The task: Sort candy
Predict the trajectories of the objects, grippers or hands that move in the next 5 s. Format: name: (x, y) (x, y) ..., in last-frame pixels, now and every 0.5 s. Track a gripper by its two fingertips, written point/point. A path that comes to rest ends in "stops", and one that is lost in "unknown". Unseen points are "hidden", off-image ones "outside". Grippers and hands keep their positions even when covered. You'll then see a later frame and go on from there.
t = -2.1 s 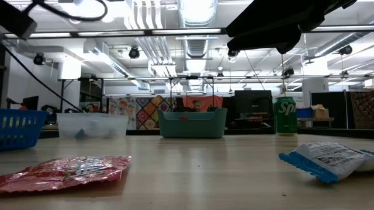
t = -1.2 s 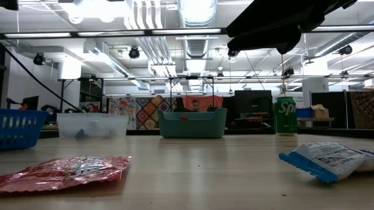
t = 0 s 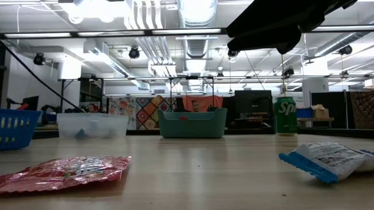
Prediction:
robot's left gripper: outside outside outside outside outside outside outside outside (6, 36)/(6, 36) (45, 18)/(45, 18) (82, 16)/(82, 16)
robot's right gripper: (229, 35)/(230, 48) (229, 35)/(230, 48) (229, 35)/(230, 48) (229, 35)/(230, 48) (229, 35)/(230, 48) (229, 35)/(230, 49) (227, 4)/(229, 22) outside/(231, 18) (234, 2)/(233, 20) (287, 11)/(269, 36) outside/(351, 116)

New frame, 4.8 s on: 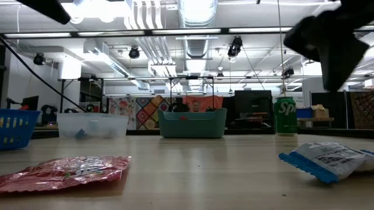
blue and white candy packet: (330, 162) (330, 162) (323, 159) (318, 152) (238, 73) (200, 17) (197, 14) (196, 16) (195, 18) (183, 17) (143, 48)
robot's left gripper: (64, 21)/(64, 21) (83, 28)/(83, 28) (94, 23)/(94, 23) (108, 12)/(108, 12) outside (153, 5)/outside (173, 17)/(185, 7) (180, 12)/(193, 1) (188, 6)/(189, 5) (183, 2)/(183, 2) (150, 40)/(150, 40)
robot's right gripper: outside/(333, 84) outside/(341, 139) (364, 183)/(340, 175) (324, 158)/(324, 158) (248, 87)/(248, 87) (197, 12)/(197, 13) (195, 14)/(195, 14) (195, 15)/(195, 15) (193, 14)/(193, 14) (192, 10)/(195, 17) (213, 20)/(217, 28)

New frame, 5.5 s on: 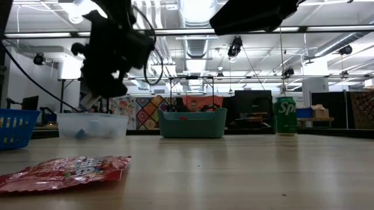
blue and white candy packet: (89, 101) (84, 120) (80, 130) (79, 131) (79, 131) hidden hidden hidden (79, 131) hidden hidden
red Skittles packet: (68, 174) (68, 174) (68, 174) (68, 174) (68, 174) (68, 174) (70, 172) (87, 174) (108, 177) (108, 177) (114, 171)
robot's left gripper: (94, 93)/(94, 93) (85, 97)/(88, 102) (109, 78)/(114, 83) (104, 24)/(100, 16) (105, 40)/(96, 22) (100, 114)/(89, 120) (91, 159)/(81, 177) (85, 164)/(84, 166) (126, 110)/(126, 110) (87, 143)/(82, 148) (90, 159)/(82, 176)
robot's right gripper: (213, 26)/(216, 33) (213, 27)/(217, 34) (215, 31)/(219, 38) (235, 19)/(229, 36) outside/(259, 22) outside/(274, 14) outside/(274, 13) outside/(274, 13) (265, 35)/(256, 57) (260, 66)/(252, 81) (257, 69)/(250, 85)

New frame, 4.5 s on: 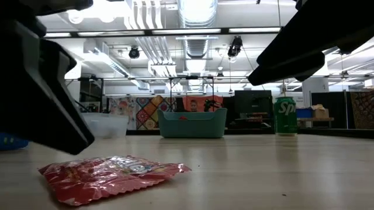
red Skittles packet: (108, 177) (114, 171) (122, 155) (129, 153) (129, 151) (150, 136) (186, 111) (194, 68) (199, 88) hidden hidden
robot's left gripper: (87, 143)/(82, 148) (90, 159)/(82, 176) (89, 170)/(86, 177) (98, 167)/(97, 172) (104, 162)/(105, 167) (102, 141)/(102, 145) (112, 86)/(113, 87) (120, 25)/(120, 24) (110, 9)/(110, 10) (107, 21)/(108, 22) (89, 37)/(89, 37)
robot's right gripper: (260, 66)/(252, 81) (257, 69)/(250, 85) (213, 103)/(219, 122) (170, 116)/(182, 139) (133, 129)/(146, 146) (153, 146)/(153, 146) (194, 107)/(194, 107) (202, 66)/(202, 67) (204, 80)/(204, 80) (199, 104)/(201, 104) (194, 85)/(199, 87)

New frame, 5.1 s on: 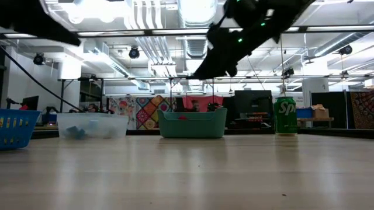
robot's left gripper: (81, 42)/(81, 42) outside (79, 5)/(79, 5) (57, 4)/(57, 4) (42, 9)/(42, 9) (44, 26)/(44, 26) (60, 44)/(60, 44) (62, 62)/(62, 62) (56, 36)/(56, 36) (59, 43)/(59, 43) (60, 47)/(60, 47)
robot's right gripper: (194, 77)/(198, 80) (228, 63)/(228, 66) (259, 56)/(257, 58) (276, 44)/(274, 46) (282, 42)/(280, 43) (287, 40)/(285, 42) (292, 52)/(290, 54) (292, 61)/(290, 62) stops

